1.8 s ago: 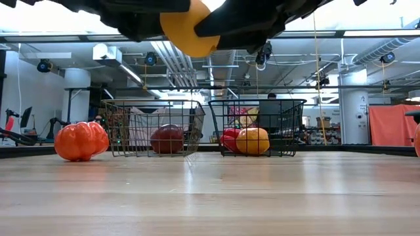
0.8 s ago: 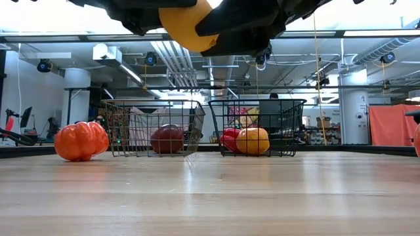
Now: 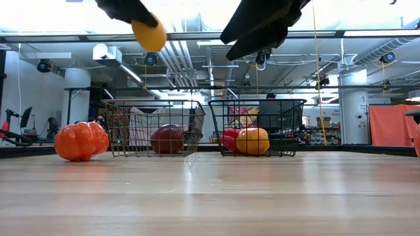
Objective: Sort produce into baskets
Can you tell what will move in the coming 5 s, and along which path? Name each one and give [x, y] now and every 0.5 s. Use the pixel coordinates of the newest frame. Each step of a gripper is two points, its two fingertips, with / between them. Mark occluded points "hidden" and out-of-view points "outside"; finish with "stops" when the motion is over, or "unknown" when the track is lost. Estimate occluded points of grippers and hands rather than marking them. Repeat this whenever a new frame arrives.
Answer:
yellow lemon: [149, 32] [150, 75] [143, 102] [140, 114] [143, 113] [142, 119] [140, 125] [140, 125] [140, 140] [146, 142] [147, 143]
robot's left gripper: [155, 30]/[157, 28] [156, 75]/[155, 74] [149, 105]/[148, 107] [147, 113]/[145, 114] [147, 113]/[145, 114] [150, 117]/[149, 118] [147, 125]/[146, 126] [147, 125]/[146, 126] [147, 123]/[145, 126] [155, 98]/[155, 99] [155, 57]/[152, 52]
robot's right gripper: [223, 42]/[228, 58] [223, 42]/[228, 59] [223, 43]/[229, 60] [224, 44]/[230, 61] [224, 45]/[230, 61] [223, 45]/[229, 61] [223, 46]/[230, 61] [223, 45]/[229, 61] [223, 46]/[229, 61] [225, 41]/[231, 56] [264, 37]/[269, 57]

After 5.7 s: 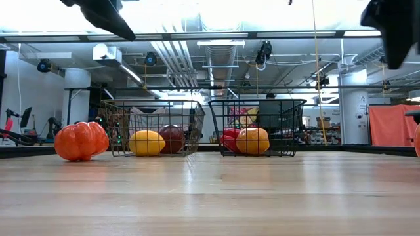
orange pumpkin: [81, 141] [81, 141] [81, 141] [81, 141] [81, 141] [84, 141] [87, 140] [97, 138] [108, 141] [116, 142] [119, 141]
robot's left gripper: [133, 38]/[118, 23] [130, 34]/[114, 19] [132, 34]/[118, 21] [131, 36]/[117, 23] [77, 85]/[70, 83] [78, 111]/[68, 119] [75, 130]/[67, 141] [78, 133]/[70, 139] [83, 132]/[76, 135] [87, 132]/[80, 134] [89, 130]/[81, 132]
robot's right gripper: outside/[402, 68] outside outside outside [399, 80]/[384, 86] [336, 31]/[327, 48] [323, 29]/[318, 44] [318, 24]/[314, 41] [296, 28]/[296, 47] [223, 72]/[239, 83] [165, 81]/[190, 86]

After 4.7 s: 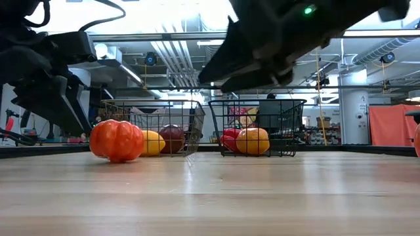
orange pumpkin: [117, 141] [120, 141] [120, 141] [119, 141] [113, 141] [108, 141] [106, 141] [105, 140] [100, 140] [93, 139] [86, 138]
robot's left gripper: [86, 132]/[79, 134] [88, 130]/[80, 132] [91, 128]/[84, 130] [97, 124]/[91, 126] [87, 124]/[79, 127] [79, 124]/[71, 129] [85, 112]/[78, 119] [94, 123]/[89, 128] [78, 136]/[75, 138] [68, 138]/[65, 138] [55, 168]/[50, 169]
robot's right gripper: [200, 81]/[220, 90] [144, 84]/[167, 87] [138, 105]/[138, 105] [134, 110]/[134, 110] [134, 123]/[134, 123] [138, 135]/[138, 135] [140, 147]/[140, 147] [125, 149]/[125, 149] [117, 142]/[117, 142] [110, 139]/[110, 139] [109, 131]/[109, 131]

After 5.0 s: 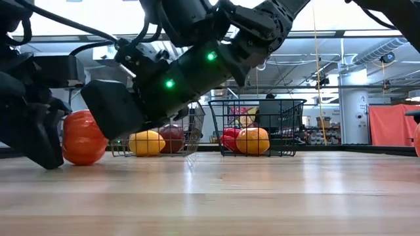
orange pumpkin: [86, 138] [72, 137] [47, 139] [18, 144] [22, 143] [36, 142] [47, 143] [77, 144] [83, 144] stops
robot's left gripper: [55, 168]/[50, 169] [27, 159]/[16, 159] [46, 100]/[38, 101] [18, 111]/[9, 113] outside outside [15, 130]/[7, 134] [48, 135]/[41, 139] [57, 110]/[50, 112] [69, 99]/[66, 99] [67, 120]/[67, 120]
robot's right gripper: [109, 131]/[109, 131] [101, 115]/[101, 115] [102, 120]/[102, 120] [104, 127]/[104, 127] [133, 122]/[133, 122] [157, 123]/[157, 123] [157, 123]/[157, 123] [157, 123]/[157, 123] [197, 115]/[197, 115] [157, 84]/[157, 84] [129, 87]/[134, 88]

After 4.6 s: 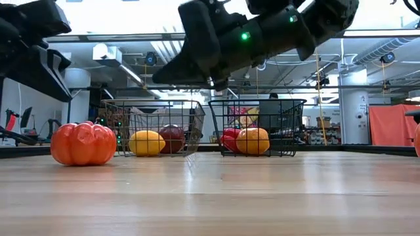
orange pumpkin: [83, 144] [83, 144] [85, 144] [88, 143] [91, 143] [92, 133] [119, 113] [170, 84] [209, 74] [229, 93] [249, 112]
robot's left gripper: [67, 101]/[67, 101] [66, 123]/[66, 123] [67, 136]/[67, 136] [67, 147]/[67, 147] [67, 153]/[67, 153] [66, 146]/[66, 146] [81, 101]/[81, 101] [98, 63]/[98, 63] [108, 52]/[108, 52] stops
robot's right gripper: [155, 80]/[155, 80] [121, 91]/[129, 93] [89, 114]/[120, 114] [83, 143]/[118, 138] [84, 146]/[115, 141] [88, 138]/[115, 135] [119, 111]/[140, 110] [167, 59]/[179, 62] [218, 78]/[233, 79] [240, 101]/[257, 100] [246, 114]/[263, 110]

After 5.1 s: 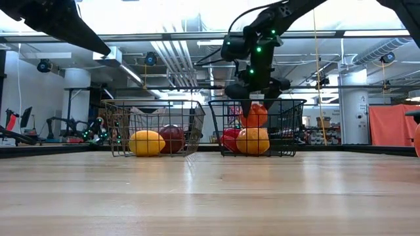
orange pumpkin: [253, 116] [255, 127] [257, 138] [264, 138] stops
robot's left gripper: [109, 53]/[109, 53] [109, 53]/[109, 53] [109, 53]/[109, 53] [108, 53]/[108, 53] [93, 61]/[93, 61] outside outside outside outside outside [99, 16]/[99, 16]
robot's right gripper: [246, 116]/[263, 111] [248, 123]/[265, 117] [247, 124]/[265, 118] [247, 123]/[265, 117] [237, 96]/[254, 94] [230, 53]/[246, 55] [230, 29]/[245, 35] [231, 16]/[246, 26] [269, 16]/[275, 37] outside outside

